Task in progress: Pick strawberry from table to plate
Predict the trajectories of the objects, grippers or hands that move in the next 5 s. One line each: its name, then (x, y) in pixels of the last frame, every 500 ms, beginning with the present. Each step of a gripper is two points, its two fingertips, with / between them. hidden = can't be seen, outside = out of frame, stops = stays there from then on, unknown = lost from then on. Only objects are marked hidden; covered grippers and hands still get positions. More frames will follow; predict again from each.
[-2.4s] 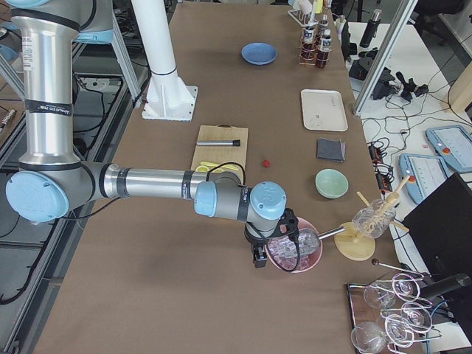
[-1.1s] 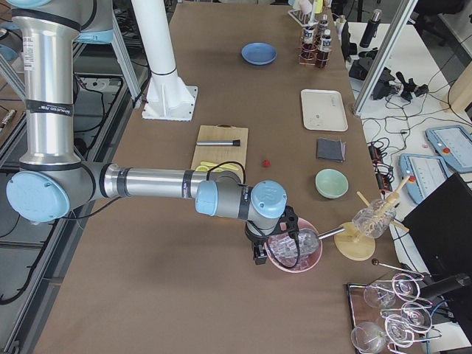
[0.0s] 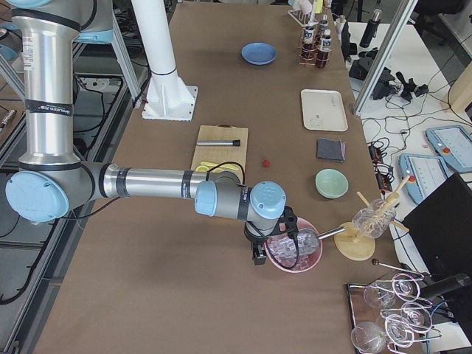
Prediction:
blue plate: (259, 53) (259, 53) (259, 53) (259, 53) (259, 53) (259, 53) (259, 53) (259, 53) (261, 56) (264, 58) (264, 64)
robot's left gripper: outside/(261, 1) outside/(261, 1) outside/(259, 2) outside/(257, 2) (260, 7)/(260, 12) (260, 24)/(260, 29) (260, 38)/(261, 43) (260, 43)/(261, 48) (260, 45)/(260, 49) (260, 48)/(260, 48) (262, 54)/(262, 55)
robot's right gripper: (250, 231)/(256, 258) (250, 231)/(255, 258) (249, 231)/(255, 258) (250, 230)/(255, 256) (253, 213)/(257, 239) (256, 194)/(260, 218) (255, 187)/(260, 210) (255, 185)/(260, 208) (255, 185)/(260, 207) (255, 182)/(260, 205) (257, 179)/(262, 201)

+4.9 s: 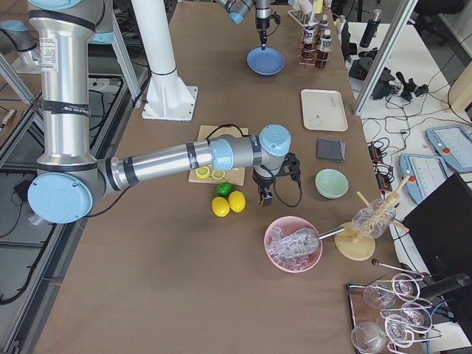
blue plate: (265, 60) (258, 80) (250, 99) (248, 104) stops
red strawberry: hidden hidden (266, 163) (266, 163) (266, 163) (266, 163) (266, 163) (266, 163) (267, 157) (259, 139) (250, 118)
robot's left gripper: (262, 52)/(262, 52) (256, 71)/(256, 72) (245, 91)/(245, 92) (244, 94)/(244, 95) (244, 90)/(247, 94) (245, 87)/(248, 92) (246, 87)/(249, 92) (246, 87)/(249, 92) (247, 85)/(251, 90) (254, 67)/(257, 73) (263, 51)/(265, 58)
robot's right gripper: (256, 180)/(262, 202) (260, 174)/(266, 196) (265, 164)/(270, 186) (269, 153)/(274, 174) (273, 147)/(278, 165) (272, 152)/(275, 168) (268, 156)/(271, 170) (267, 160)/(269, 169) (267, 155)/(269, 161) (267, 124)/(267, 130) (254, 102)/(253, 108)

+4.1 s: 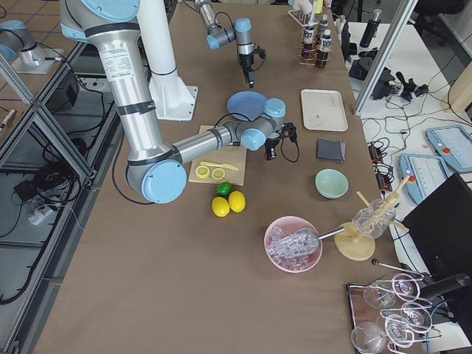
red strawberry: (267, 156) (258, 136) (249, 115) (243, 105) stops
robot's left gripper: (248, 83)/(251, 88) (256, 64)/(259, 70) (264, 50)/(266, 57) (264, 49)/(266, 55) (264, 48)/(266, 55) (265, 47)/(267, 54) (271, 32)/(273, 38) (273, 6)/(272, 13) outside outside outside
robot's right gripper: (268, 152)/(269, 157) (265, 120)/(265, 125) (252, 102)/(251, 107) (245, 103)/(244, 108) (245, 105)/(245, 110) (252, 98)/(251, 109) (273, 100)/(272, 116) (279, 157)/(284, 177) (270, 222)/(276, 249) (266, 240)/(273, 268) (272, 234)/(278, 262)

